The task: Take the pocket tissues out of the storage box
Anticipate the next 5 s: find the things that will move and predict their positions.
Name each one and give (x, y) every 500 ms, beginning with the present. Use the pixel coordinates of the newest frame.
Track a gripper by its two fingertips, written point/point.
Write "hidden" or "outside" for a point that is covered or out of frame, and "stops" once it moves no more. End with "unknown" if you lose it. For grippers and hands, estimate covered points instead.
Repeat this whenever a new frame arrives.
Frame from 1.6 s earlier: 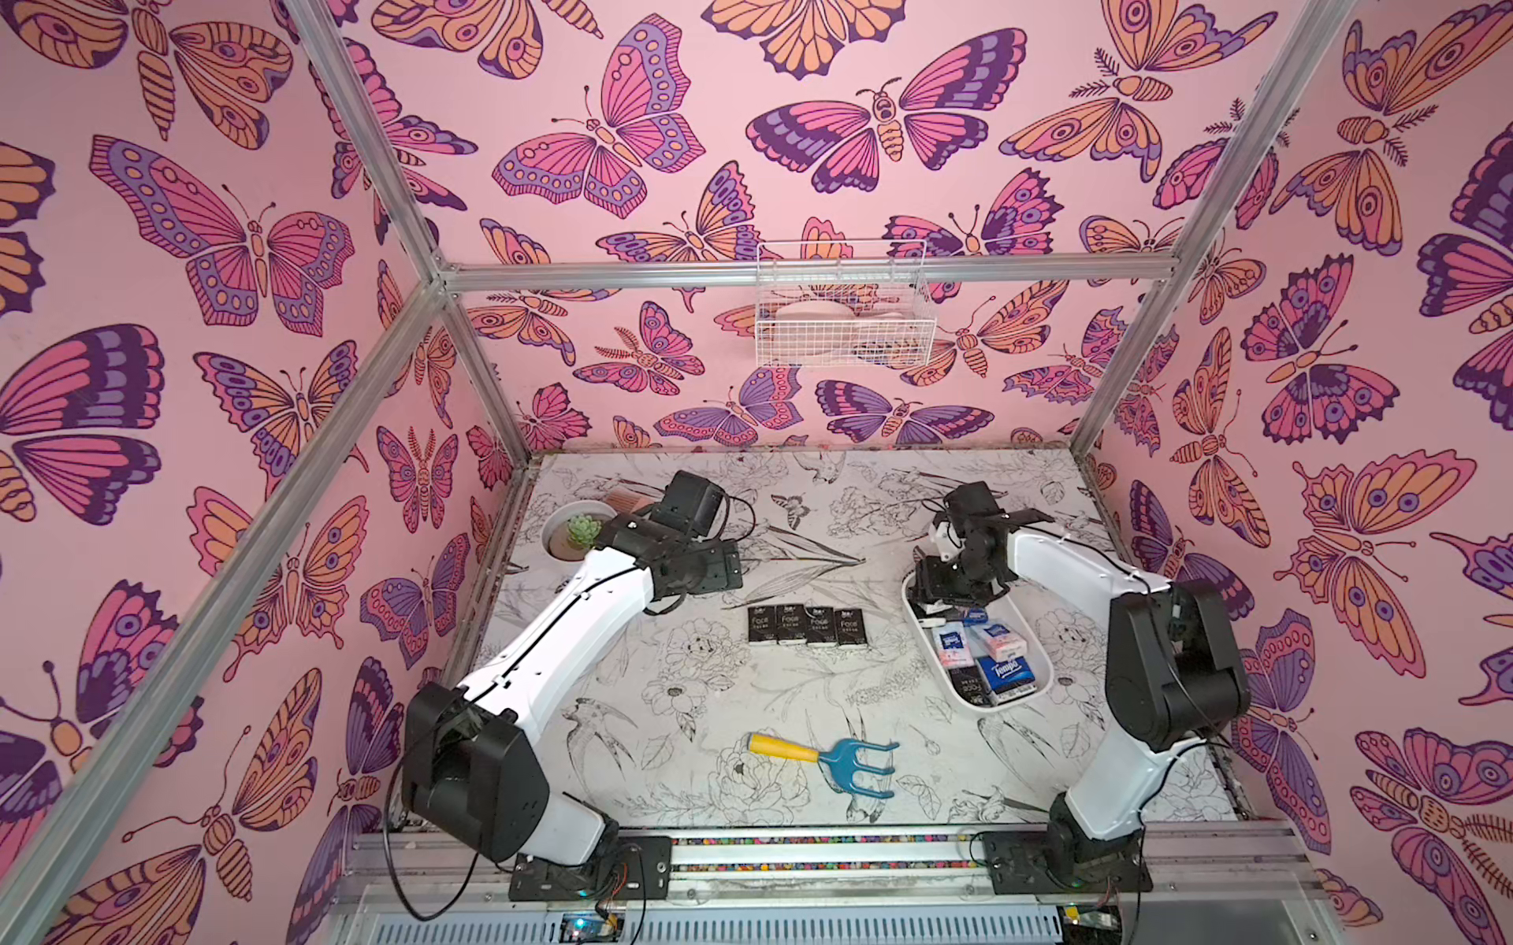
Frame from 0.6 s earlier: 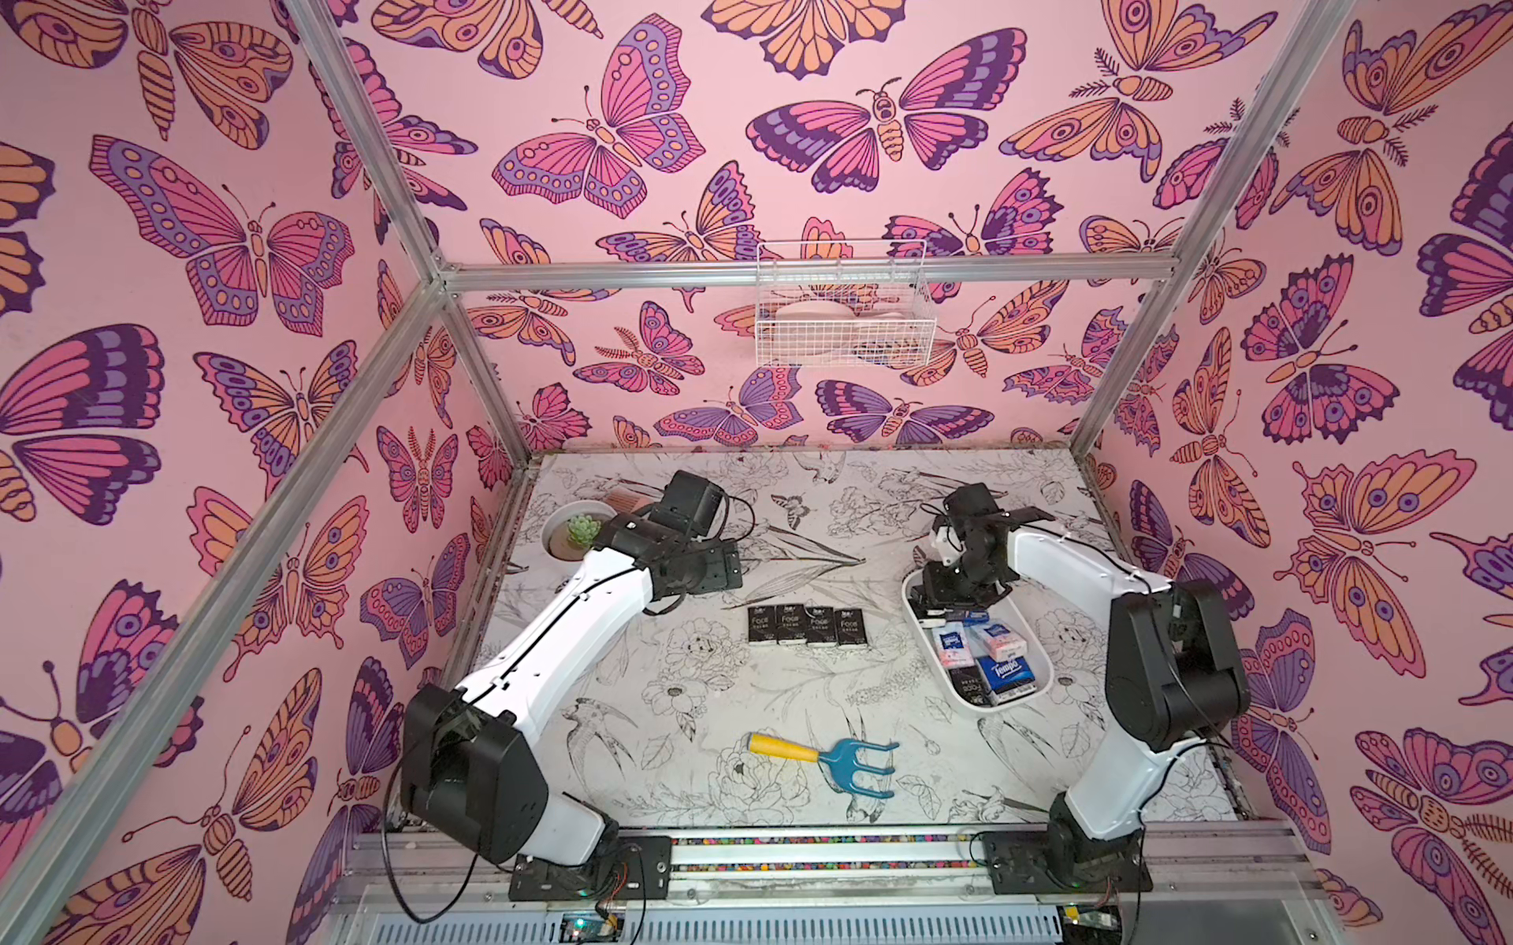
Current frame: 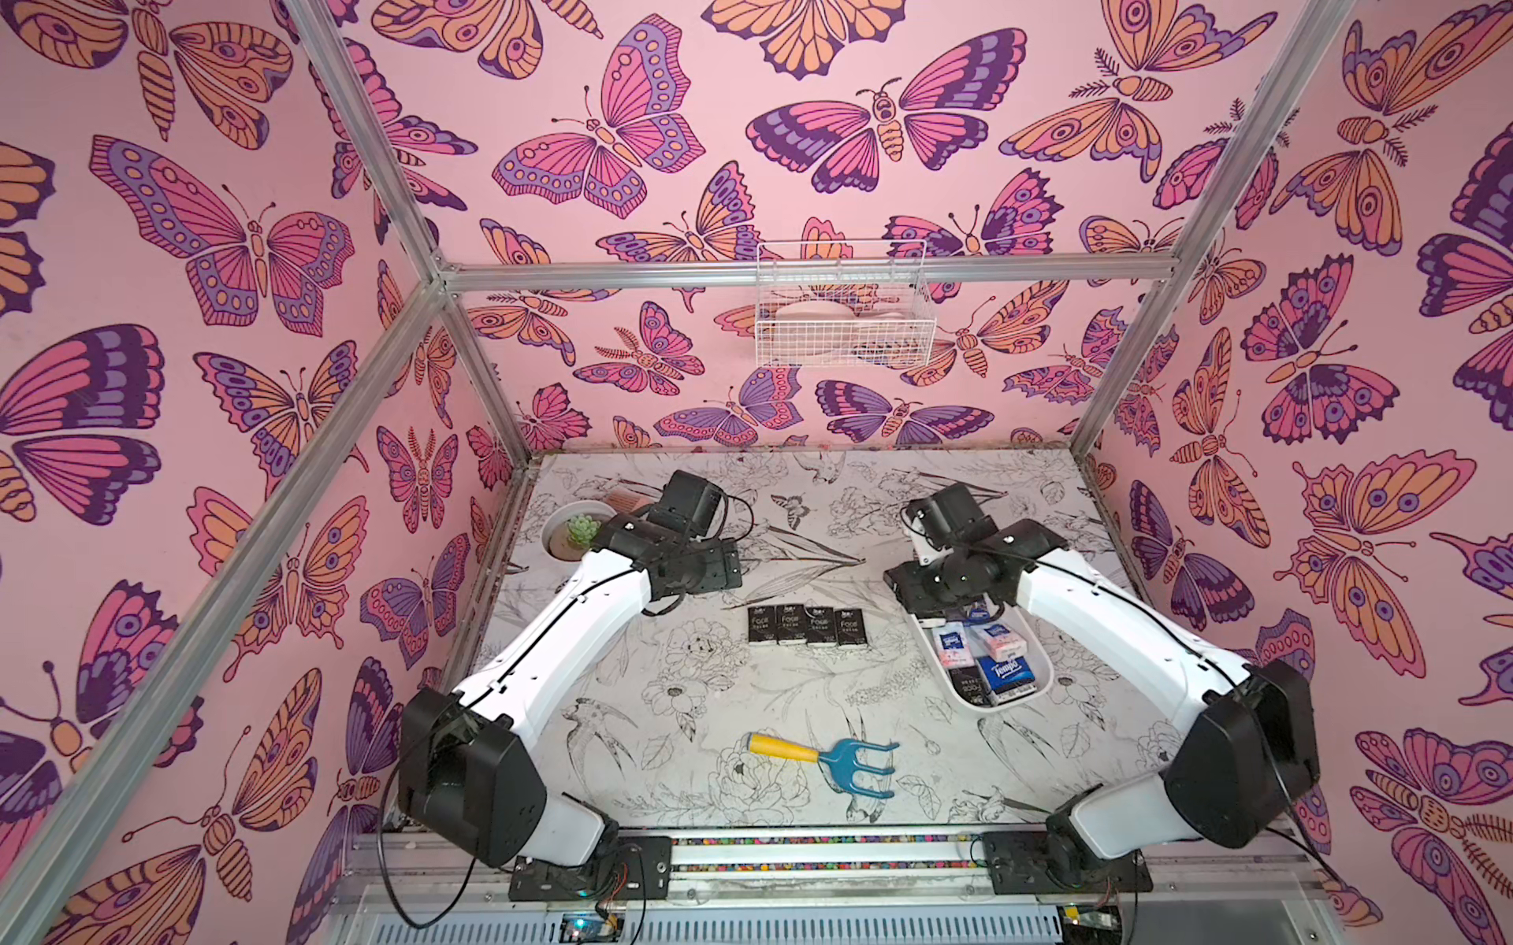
black tissue pack: (903, 581) (888, 605) (879, 622) (878, 625) (882, 624) (880, 624) (872, 624) (862, 626) stops
robot's right gripper: (899, 596)/(925, 592) (876, 625)/(901, 626) (868, 628)/(896, 630) (870, 630)/(904, 631) (876, 613)/(902, 615) (874, 621)/(894, 623) (864, 620)/(884, 624) (853, 622)/(874, 626) (853, 619)/(884, 626) (928, 583)/(958, 596) (924, 606)/(952, 619)

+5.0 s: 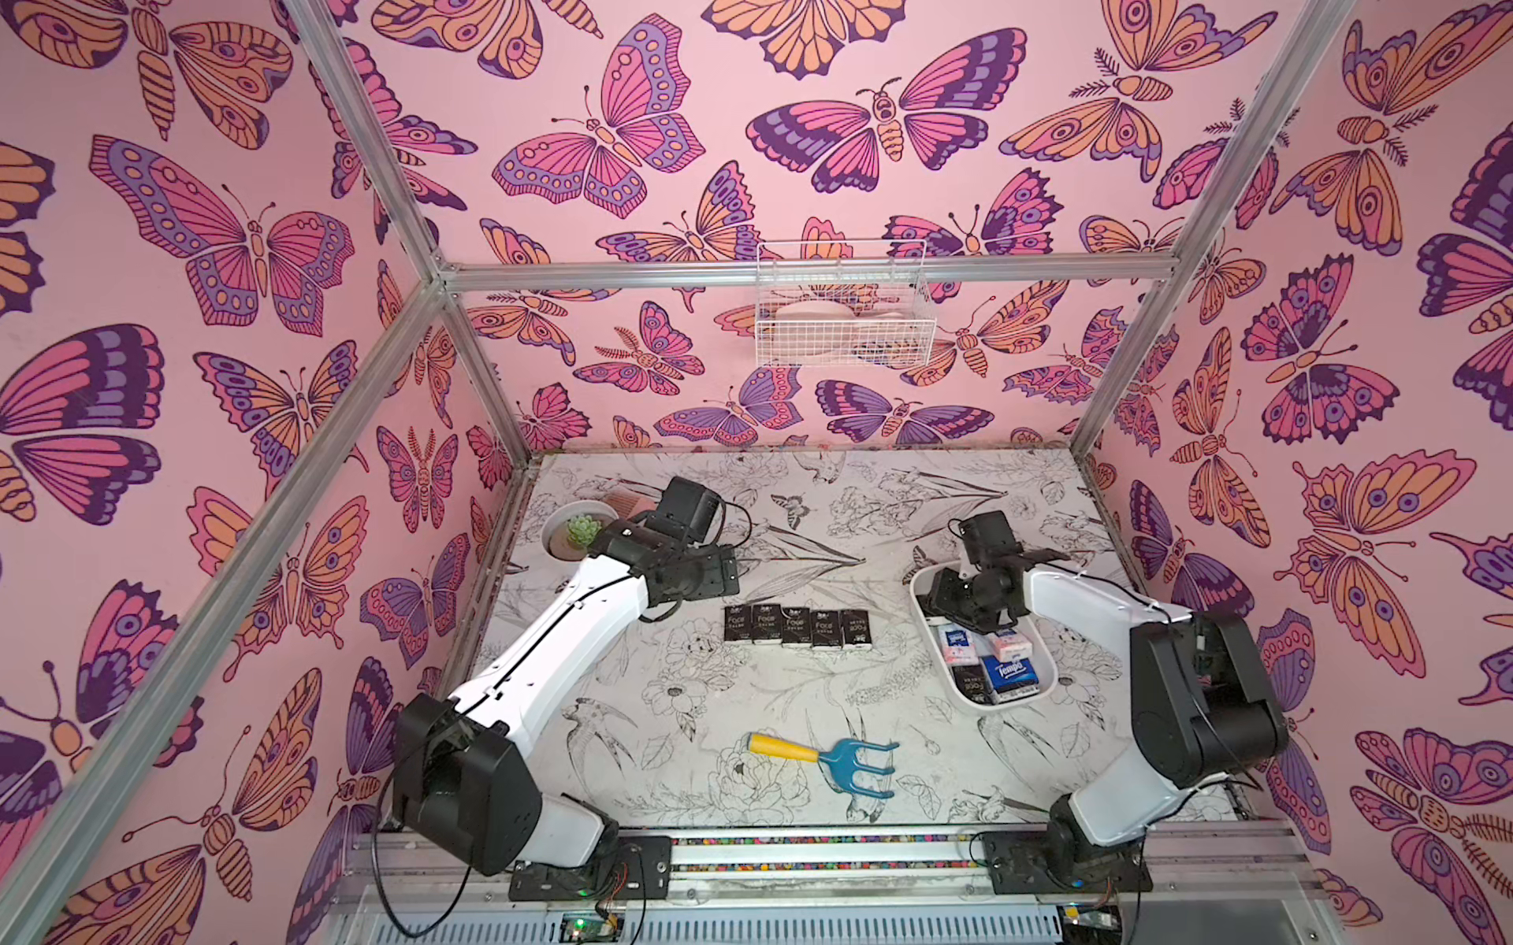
black tissue pack: (934, 602) (922, 601) (910, 599) (893, 603) (891, 612) (889, 621) (886, 624) (886, 624) (884, 624) (878, 624) (868, 621)
robot's right gripper: (924, 606)/(951, 619) (931, 609)/(942, 615) (951, 591)/(960, 595) (889, 613)/(898, 615) (895, 620)/(904, 621) (884, 627)/(900, 630) (884, 619)/(906, 622) (879, 621)/(901, 623) (879, 624)/(896, 623) (872, 623)/(889, 623) (861, 620)/(881, 622)

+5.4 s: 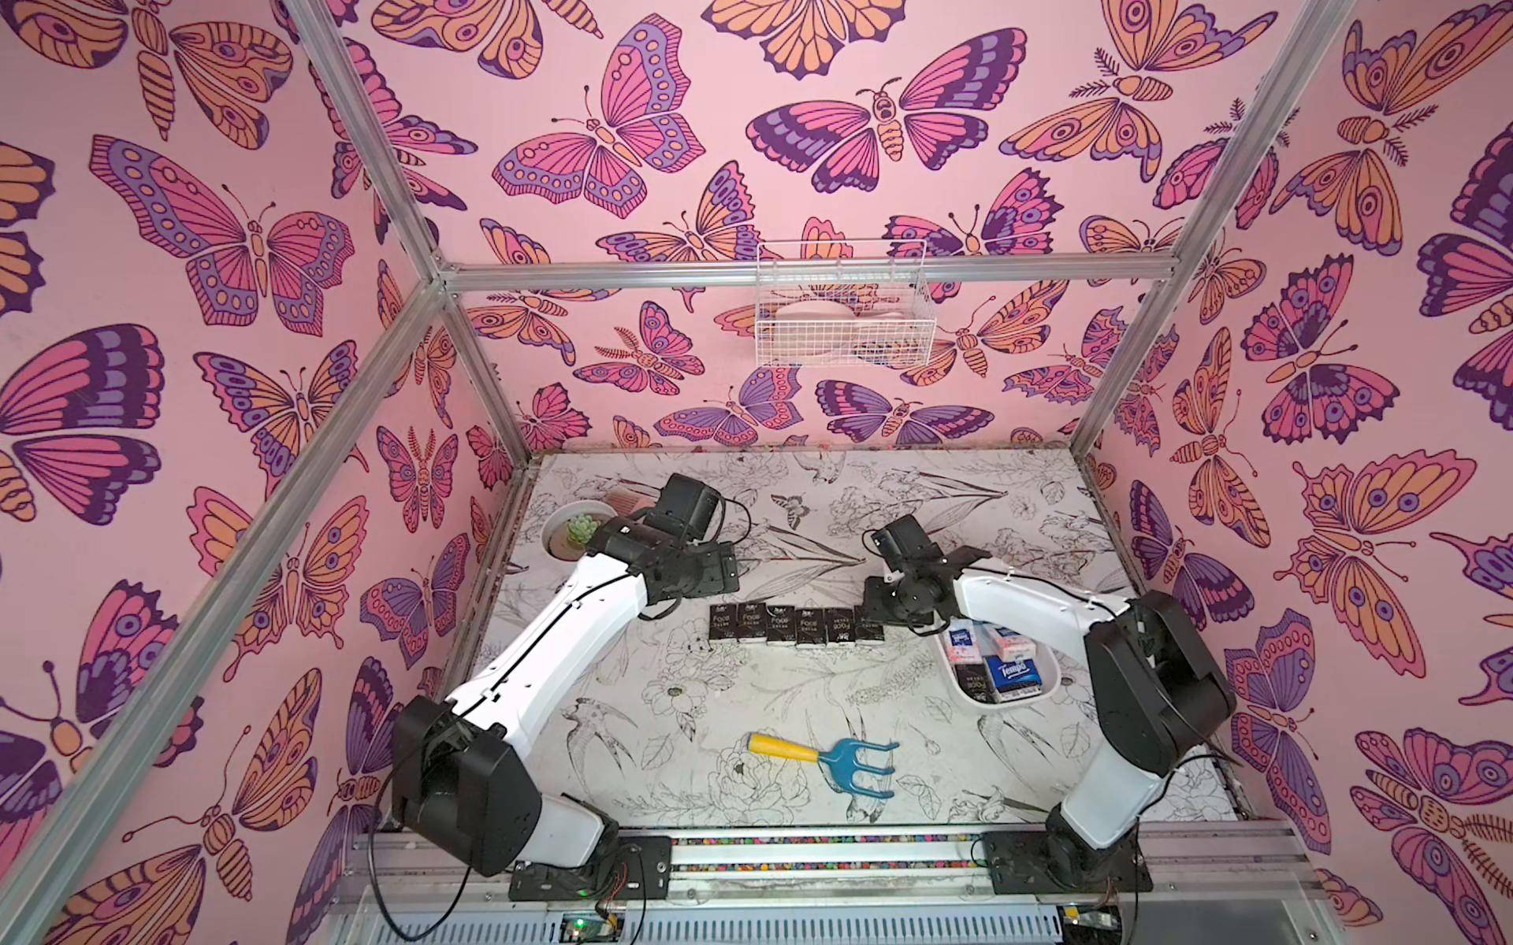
black tissue pack: hidden hidden hidden (967, 592) (969, 588) (933, 592) (891, 652) (886, 700) (886, 702) (860, 689) (788, 680)
robot's right gripper: (863, 611)/(886, 613) (937, 561)/(966, 571) (965, 575)/(990, 591) (964, 575)/(978, 586) (969, 580)/(971, 582) (942, 577)/(942, 578) (890, 604)/(890, 604) (872, 629)/(894, 628) (880, 689)/(911, 688) (869, 700)/(887, 700) (779, 681)/(794, 679)

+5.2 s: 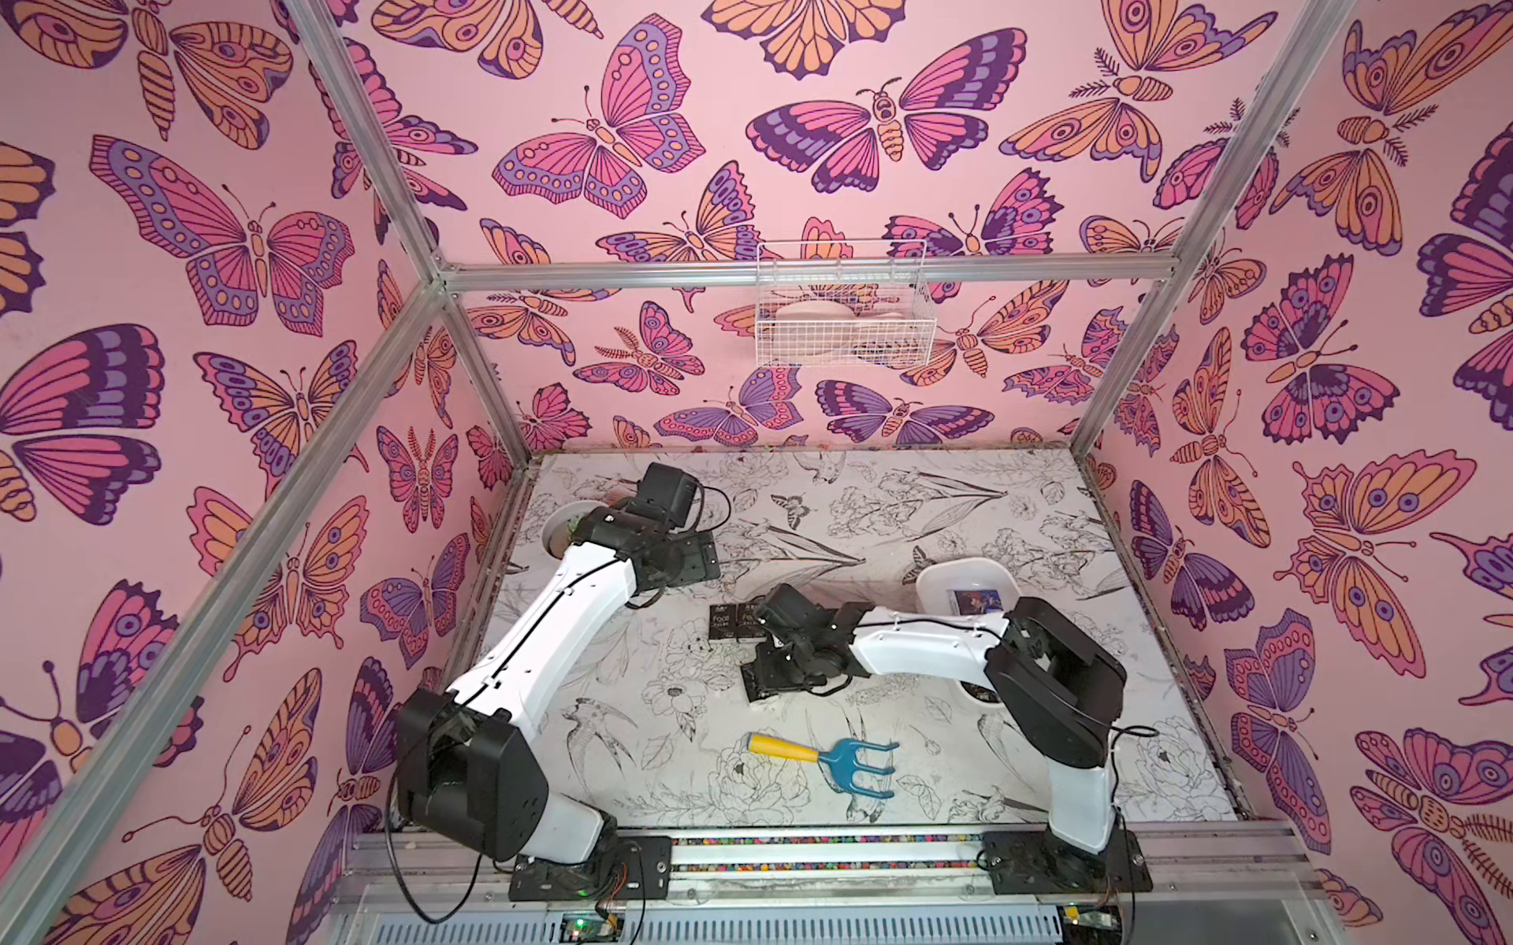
black tissue pack: (759, 678) (725, 665) stops
robot's right gripper: (756, 680)/(771, 680) (725, 665)/(739, 668) (722, 660)/(736, 664) (721, 656)/(739, 661) (720, 634)/(747, 639) (918, 577)/(947, 594) (952, 599)/(982, 618) (947, 626)/(982, 644) (941, 636)/(976, 651) (945, 636)/(969, 645) (950, 602)/(977, 610)

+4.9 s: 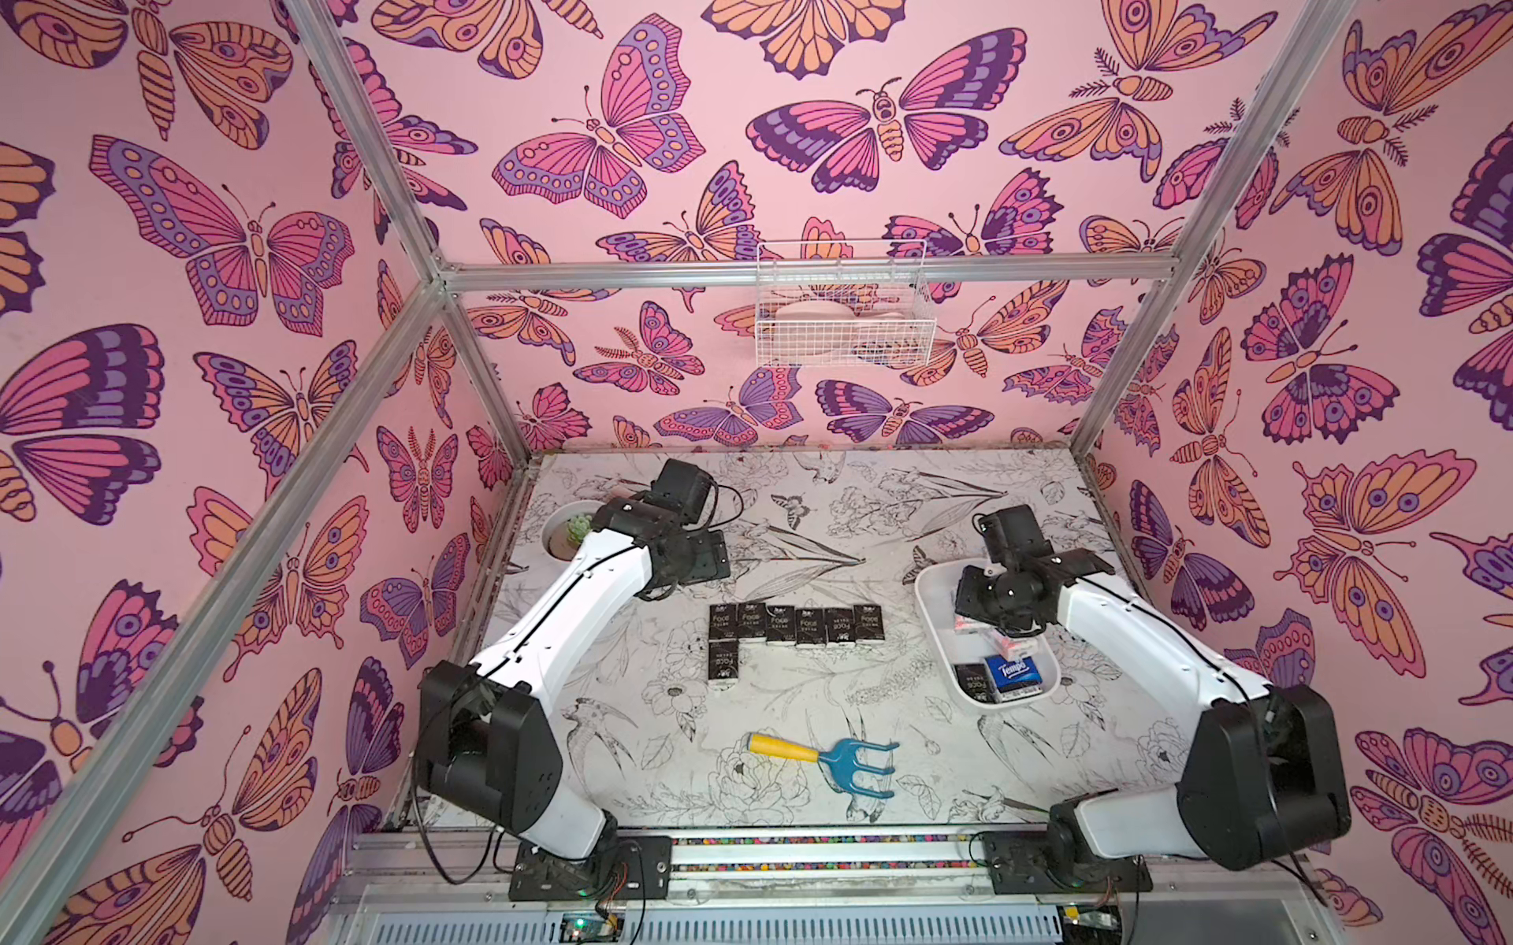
pink tissue pack with blue logo: (972, 614) (851, 623) (801, 598) (757, 581) (728, 572) stops
robot's left gripper: (658, 578)/(716, 565) (659, 578)/(716, 565) (649, 576)/(707, 561) (639, 580)/(696, 562) (635, 582)/(692, 565) (634, 584)/(690, 567) (634, 585)/(690, 567) (657, 586)/(702, 574) (698, 575)/(721, 569) (705, 579)/(722, 575) (709, 582)/(726, 579)
robot's right gripper: (956, 603)/(982, 611) (843, 634)/(868, 635) (788, 593)/(812, 595) (733, 569)/(754, 571) (715, 566)/(736, 570) (711, 569)/(732, 576) (713, 573)/(735, 581) (756, 529)/(782, 539) (805, 544)/(834, 548) (810, 558)/(840, 561) (810, 559)/(839, 562)

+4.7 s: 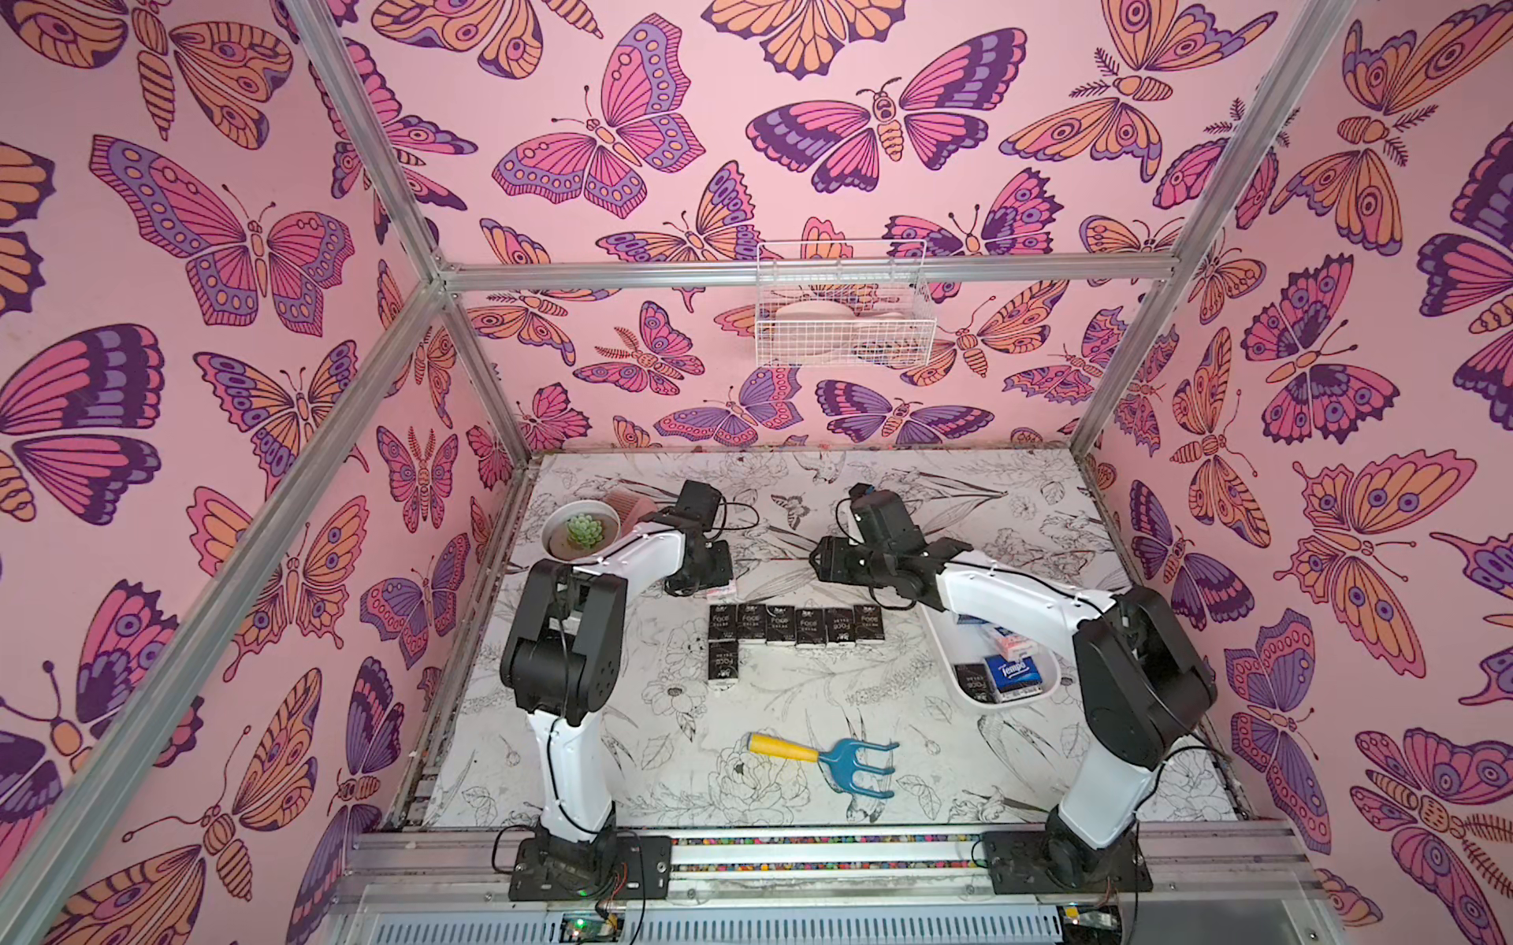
dark blue patterned tissue pack: (979, 605) (979, 605) (979, 605) (979, 605) (979, 605) (979, 605) (979, 605) (979, 604) (972, 588) (921, 549) (821, 554)
robot's left gripper: (706, 582)/(723, 578) (710, 584)/(727, 581) (712, 585)/(729, 583) (705, 580)/(730, 576) (690, 561)/(723, 557) (700, 555)/(738, 553) (695, 563)/(735, 561) (694, 563)/(733, 561) (696, 555)/(736, 554) (711, 553)/(752, 551) (673, 566)/(714, 557)
robot's right gripper: (810, 559)/(840, 562) (809, 561)/(839, 564) (809, 562)/(839, 565) (810, 562)/(841, 565) (903, 565)/(940, 573) (962, 601)/(995, 622) (958, 604)/(982, 632) (960, 604)/(972, 624) (964, 606)/(970, 614) (910, 566)/(918, 569) (804, 572)/(812, 572)

